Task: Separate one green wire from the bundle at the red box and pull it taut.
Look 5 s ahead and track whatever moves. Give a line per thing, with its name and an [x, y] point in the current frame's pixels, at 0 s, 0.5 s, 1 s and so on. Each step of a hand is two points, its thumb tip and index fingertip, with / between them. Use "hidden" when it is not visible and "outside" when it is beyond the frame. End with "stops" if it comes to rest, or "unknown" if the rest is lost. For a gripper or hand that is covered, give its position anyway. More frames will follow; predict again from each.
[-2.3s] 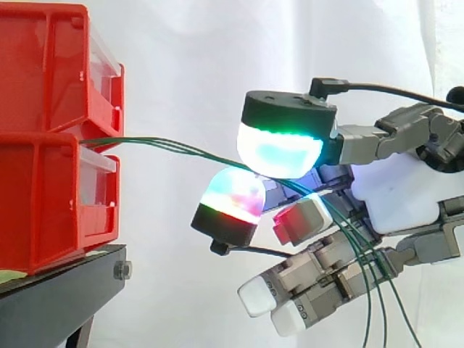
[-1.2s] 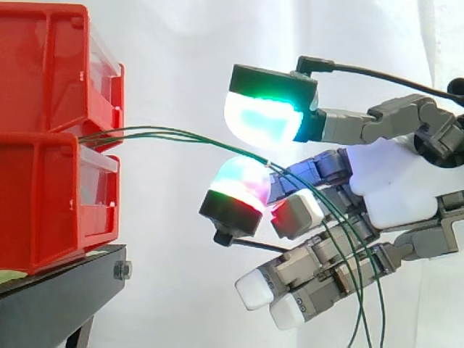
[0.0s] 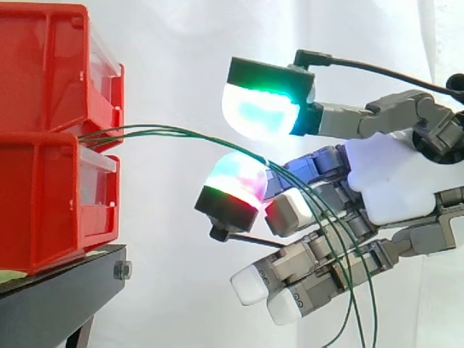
green wire: [278, 167] [278, 170] [276, 178] [276, 178] [279, 174] [274, 190] [269, 193] [268, 189] [267, 191] [267, 189] [269, 182]
green wire: [272, 168] [272, 170] [268, 175] [268, 175] [276, 174] [271, 187] [264, 189] [263, 186] [262, 188] [262, 186] [263, 182]
green wire: [275, 166] [275, 170] [271, 175] [271, 176] [278, 174] [272, 188] [266, 191] [265, 187] [265, 187] [264, 186] [266, 181]
five-fingered robot hand: [247, 125]/[240, 169] [252, 145]/[240, 171] [257, 154]/[240, 171] [267, 159]/[237, 172] [261, 147]/[238, 174] [266, 170]/[242, 186] [257, 165]/[243, 194] [259, 168]/[247, 197] [271, 178]/[244, 194] [264, 173]/[245, 192] [259, 164]/[245, 185]

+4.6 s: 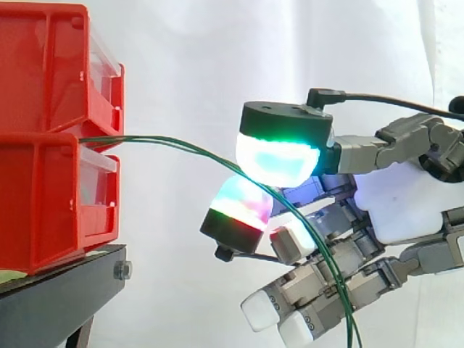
green wire: [267, 189] [269, 181] [272, 173] [270, 175] [273, 170] [276, 174] [280, 177] [300, 175] [307, 184] [303, 186] [286, 183]
green wire: [262, 186] [263, 181] [264, 176] [265, 176] [269, 176] [271, 178] [278, 178] [297, 174] [305, 183] [301, 184] [284, 181]
green wire: [264, 186] [267, 180] [269, 174] [267, 176] [271, 174] [274, 176] [279, 177] [298, 174] [306, 183] [303, 184] [285, 181]
five-fingered robot hand: [262, 172]/[245, 191] [259, 163]/[244, 183] [256, 153]/[244, 175] [263, 158]/[242, 173] [257, 146]/[243, 172] [264, 150]/[250, 176] [269, 155]/[252, 179] [269, 151]/[250, 182] [274, 163]/[253, 189] [269, 160]/[251, 192] [255, 136]/[241, 197]

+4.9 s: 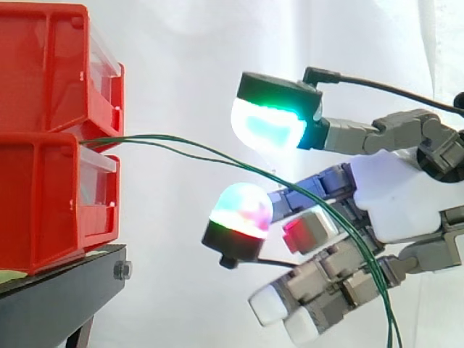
green wire: [288, 184] [281, 180] [289, 179] [289, 167] [288, 157] [290, 150] [292, 145] stops
green wire: [285, 182] [279, 176] [285, 178] [283, 165] [281, 160] [279, 161] [278, 161] [278, 160] [278, 159] [269, 163] [255, 171]
green wire: [286, 182] [281, 176] [287, 178] [286, 165] [283, 162] [282, 163] [282, 163] [282, 162] [282, 160] [273, 165] [259, 174]
five-fingered robot hand: [255, 138]/[244, 200] [256, 129]/[228, 183] [254, 154]/[233, 178] [252, 139]/[233, 159] [258, 139]/[233, 147] [261, 135]/[233, 144] [253, 119]/[235, 143] [247, 113]/[238, 143] stops

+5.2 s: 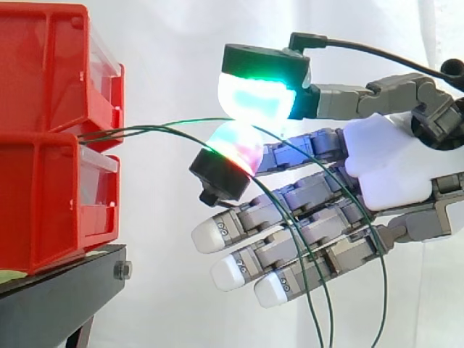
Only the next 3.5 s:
green wire: [292, 146] [280, 204] [266, 239] [248, 263] [292, 214] stops
green wire: [249, 174] [180, 213] [183, 215] [181, 213] [189, 207] stops
green wire: [253, 178] [207, 212] [215, 213] [223, 219] [266, 204] [249, 207] [232, 209] [219, 210]
five-fingered robot hand: [244, 111]/[237, 139] [268, 190]/[262, 213] [283, 235]/[280, 257] [308, 291]/[300, 309] [366, 226]/[355, 246] [367, 224]/[356, 245] stops

